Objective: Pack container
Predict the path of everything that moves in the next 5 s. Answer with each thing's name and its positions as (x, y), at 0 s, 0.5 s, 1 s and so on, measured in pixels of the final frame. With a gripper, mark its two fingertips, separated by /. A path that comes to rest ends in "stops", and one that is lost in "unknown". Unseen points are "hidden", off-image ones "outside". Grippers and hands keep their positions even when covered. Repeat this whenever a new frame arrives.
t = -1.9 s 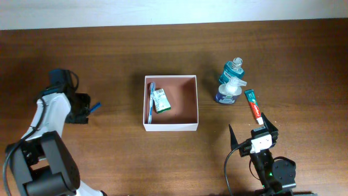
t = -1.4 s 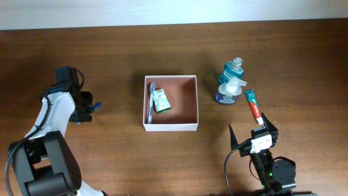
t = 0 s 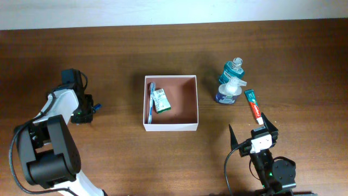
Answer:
blue disposable razor: (88, 112) (88, 113) (88, 114) (87, 116) (85, 116) (84, 117) (84, 119) (85, 119) (86, 118) (89, 117) (93, 115)
robot's left gripper: (88, 119)/(88, 112) (84, 119)/(87, 112) (83, 118)/(87, 112) (80, 112)/(85, 108) (81, 106)/(89, 102) (84, 111)/(92, 107) (85, 111)/(90, 108) (79, 115)/(96, 106) (84, 115)/(94, 111) (88, 115)/(92, 113) (91, 116)/(92, 115)

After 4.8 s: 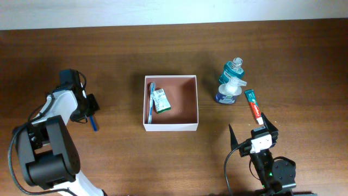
blue disposable razor: (91, 117) (95, 112) (120, 97) (144, 94) (151, 100) (156, 106) stops
robot's left gripper: (90, 114)/(91, 113) (95, 107)/(96, 107) (114, 80)/(115, 80) (146, 87)/(147, 87) (153, 94)/(154, 94) (156, 97)/(158, 97) (156, 100)/(157, 100) stops

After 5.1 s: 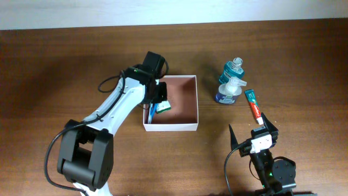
robot's left gripper: (157, 97)/(159, 97) (133, 80)/(141, 77) (80, 93)/(103, 80) stops
robot's right gripper: (230, 125)/(258, 116) (230, 125)/(258, 116) (230, 125)/(258, 116) (230, 125)/(258, 116) (230, 125)/(258, 116) (230, 125)/(258, 116) (216, 136)/(236, 122) (226, 133)/(247, 116) (225, 108)/(251, 102) (225, 79)/(253, 74) (231, 74)/(260, 74)

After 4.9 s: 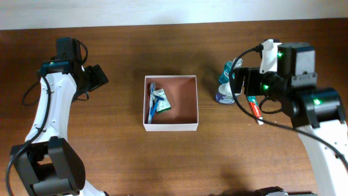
robot's right gripper: (229, 75)/(258, 73) (230, 77)/(257, 78) (224, 81)/(250, 81) (222, 83)/(249, 83) (222, 82)/(249, 84) (224, 84)/(251, 86) (226, 83)/(253, 85) (244, 92)/(274, 94) (252, 104)/(280, 107) (249, 105)/(272, 105) (247, 104)/(269, 104)

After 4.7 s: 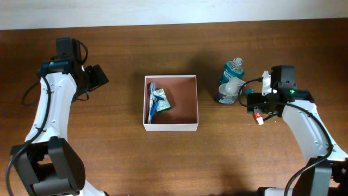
red and teal toothpaste tube: (254, 107) (254, 107) (254, 107) (254, 107) (254, 109) (253, 112) (247, 118) (244, 126) (233, 125) (207, 117) (185, 105)
robot's right gripper: (249, 103)/(272, 104) (246, 106)/(268, 104) (247, 110)/(264, 109) (252, 111)/(259, 110) (254, 114)/(257, 114) (255, 118)/(255, 118) (245, 124)/(245, 124) (241, 133)/(241, 133) (236, 131)/(236, 131) (199, 125)/(199, 125) (182, 107)/(182, 107)

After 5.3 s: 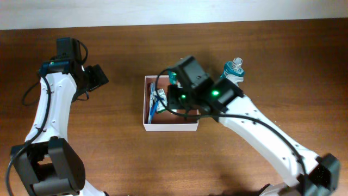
red and teal toothpaste tube: (173, 92) (167, 96) (163, 97) (162, 100) (160, 101) (158, 102) (157, 102) stops
robot's right gripper: (170, 97)/(170, 97) (164, 101)/(164, 101) (160, 101)/(160, 101) (158, 105)/(158, 105) (155, 106)/(156, 106) (154, 105)/(154, 105) (153, 107)/(156, 107) (150, 107)/(158, 107) (153, 103)/(162, 103) (162, 96)/(172, 95) (152, 101)/(162, 100)

